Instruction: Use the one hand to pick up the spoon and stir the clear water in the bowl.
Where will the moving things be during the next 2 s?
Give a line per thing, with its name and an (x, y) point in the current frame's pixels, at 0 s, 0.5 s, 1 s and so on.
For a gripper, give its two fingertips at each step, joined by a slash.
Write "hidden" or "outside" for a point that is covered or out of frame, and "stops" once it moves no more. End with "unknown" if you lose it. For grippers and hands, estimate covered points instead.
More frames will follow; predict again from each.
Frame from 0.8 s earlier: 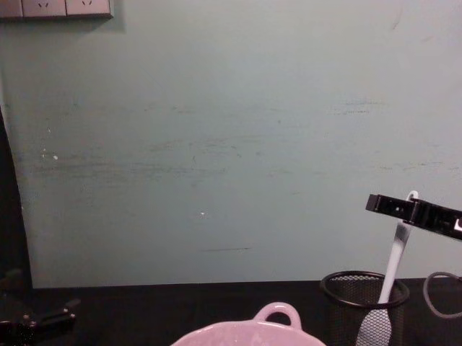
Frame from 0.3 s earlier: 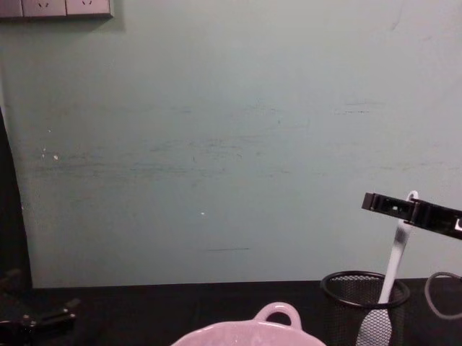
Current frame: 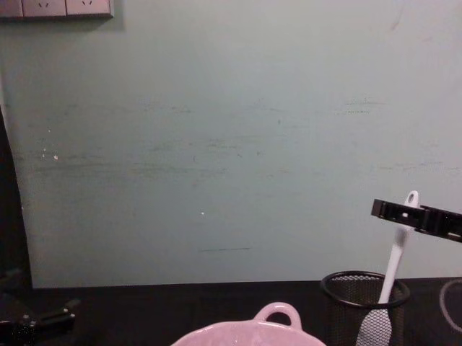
robot's right gripper: (377, 207)/(428, 216) (412, 220)/outside (461, 239)/outside (454, 254)/outside (454, 254)/outside

